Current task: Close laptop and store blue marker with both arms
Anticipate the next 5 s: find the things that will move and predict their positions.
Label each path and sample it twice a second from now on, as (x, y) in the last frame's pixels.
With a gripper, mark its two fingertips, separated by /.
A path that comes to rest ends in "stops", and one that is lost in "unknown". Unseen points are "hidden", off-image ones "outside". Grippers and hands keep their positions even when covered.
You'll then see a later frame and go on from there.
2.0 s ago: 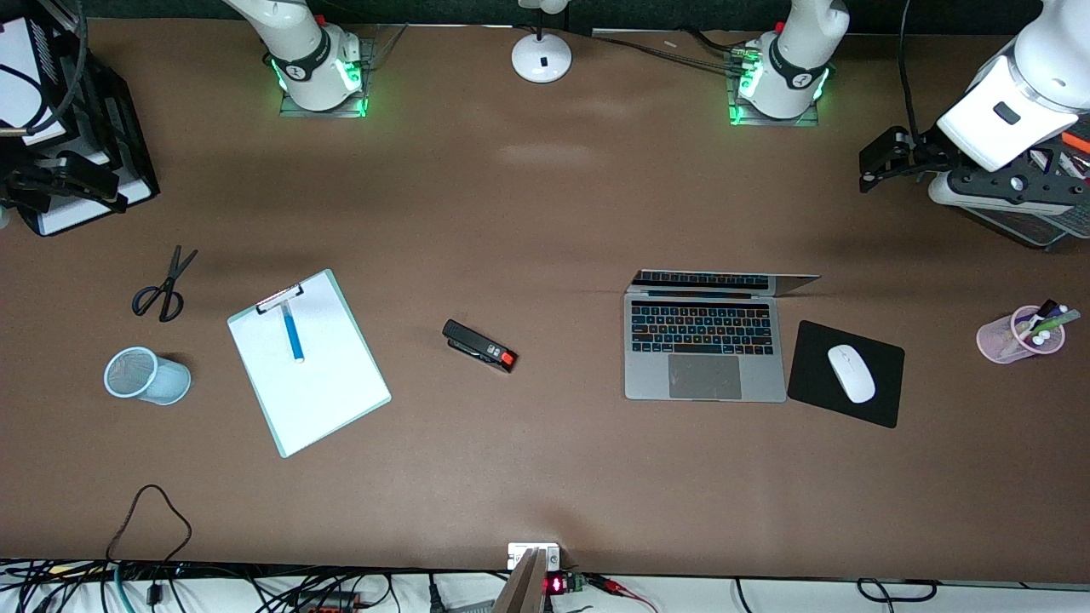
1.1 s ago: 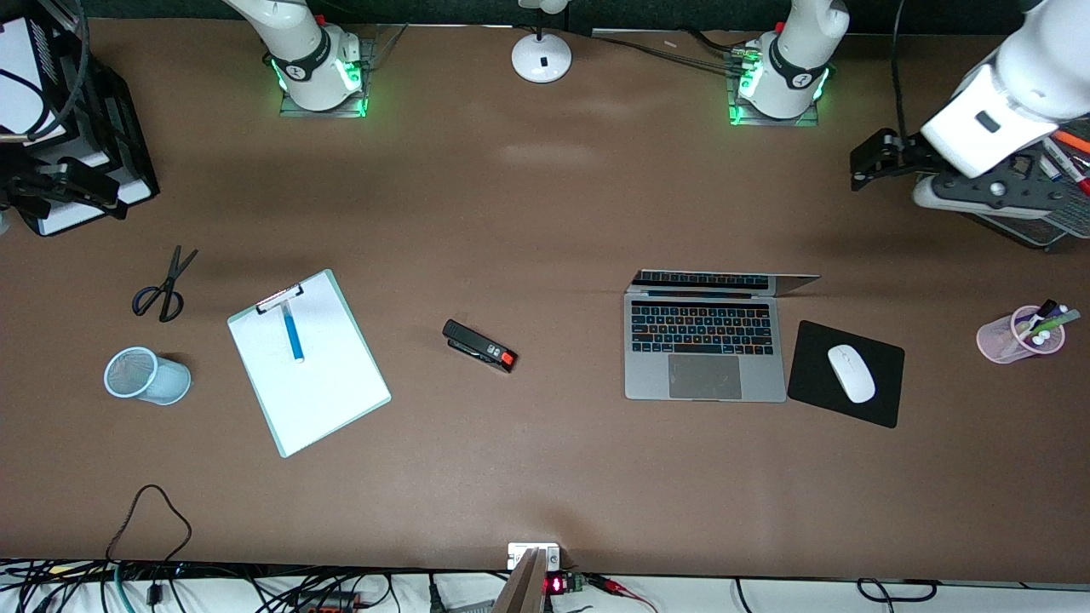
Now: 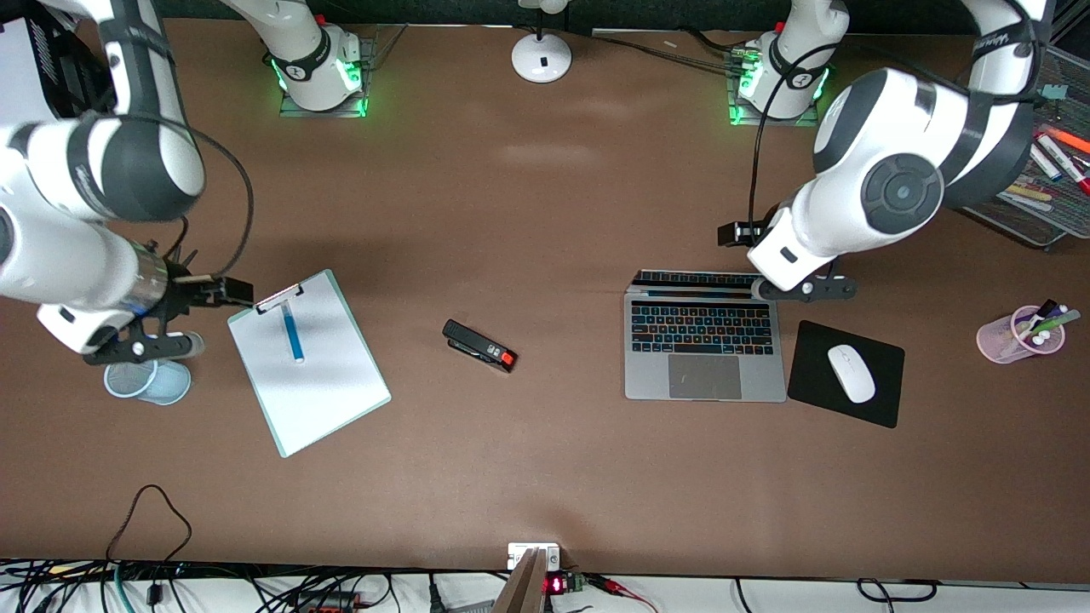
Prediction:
robot's left gripper: (728, 242)/(784, 240) (711, 249)/(765, 249) (698, 247)/(751, 248) (691, 263)/(742, 264) (690, 278)/(741, 278) (685, 289)/(735, 289) (682, 297)/(731, 298) (682, 304)/(732, 304) (677, 316)/(726, 316) (675, 319)/(723, 319) (672, 328)/(720, 328)
robot's right gripper: (189, 310)/(247, 304) (222, 345)/(275, 333) (250, 363)/(296, 344) (265, 358)/(308, 340) (267, 363)/(310, 346) (274, 363)/(309, 348) (279, 361)/(309, 348) (284, 360)/(306, 351) (289, 358)/(302, 353) (293, 358)/(301, 354) (286, 368)/(294, 365)

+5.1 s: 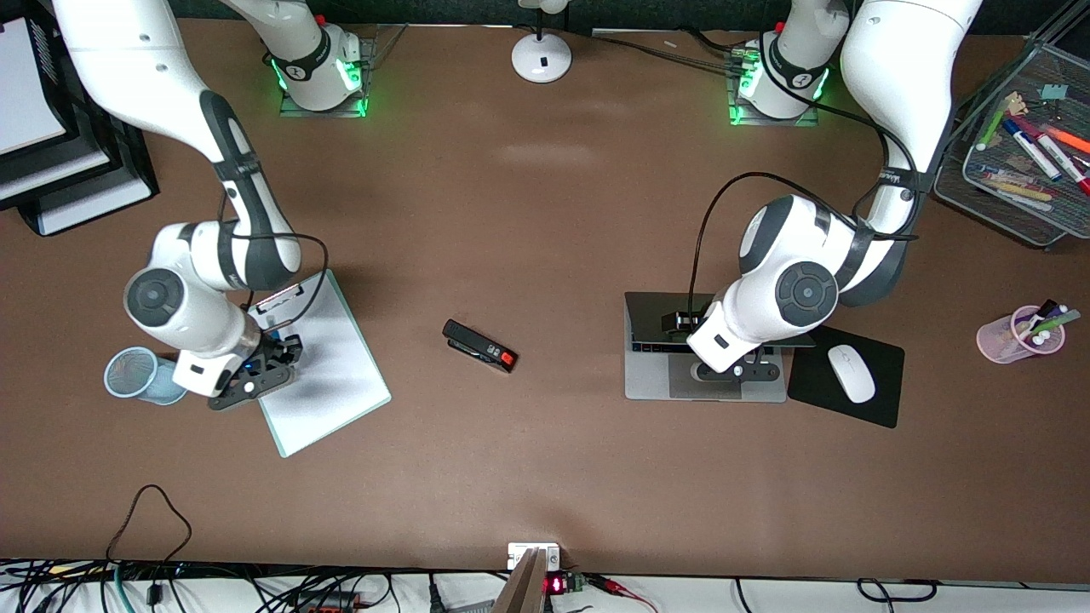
blue marker: (278, 339) (231, 362) (178, 358) (143, 366) (134, 354) stops
robot's left gripper: (671, 329)/(719, 329) (669, 334)/(716, 334) (666, 339)/(713, 339) (664, 346)/(710, 347) (661, 349)/(706, 349) (658, 355)/(703, 355) (652, 361)/(695, 361) (651, 363)/(695, 363) (653, 370)/(698, 370) (674, 354)/(725, 355) (719, 324)/(775, 324)
robot's right gripper: (279, 373)/(289, 369) (234, 386)/(245, 380) (187, 379)/(199, 370) (156, 382)/(166, 372) (145, 363)/(153, 352) (148, 348)/(154, 338) (151, 336)/(155, 326) (143, 337)/(147, 327) (145, 346)/(149, 336) (120, 352)/(126, 342) (139, 350)/(144, 340)

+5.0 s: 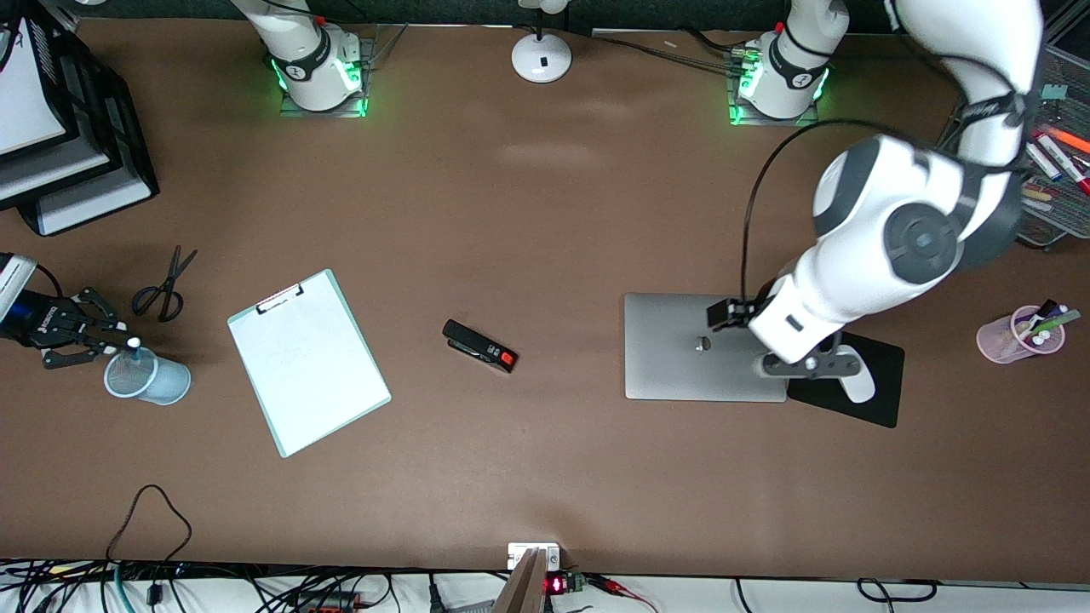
blue marker: (131, 352) (135, 355) (139, 361) (146, 370) stops
robot's left gripper: (715, 327)/(771, 327) (760, 290)/(822, 288) (822, 240)/(892, 239) (841, 219)/(914, 220) (846, 214)/(918, 216) (885, 210)/(957, 211) (888, 202)/(960, 204) (885, 193)/(957, 200) stops
robot's right gripper: (140, 350)/(144, 341) (143, 348)/(147, 339) (148, 353)/(152, 344) (139, 364)/(155, 332) (80, 356)/(105, 305) (90, 330)/(118, 281) (151, 301)/(189, 270) (152, 265)/(207, 258) (40, 203)/(112, 203) (38, 198)/(110, 202) (34, 178)/(103, 181)

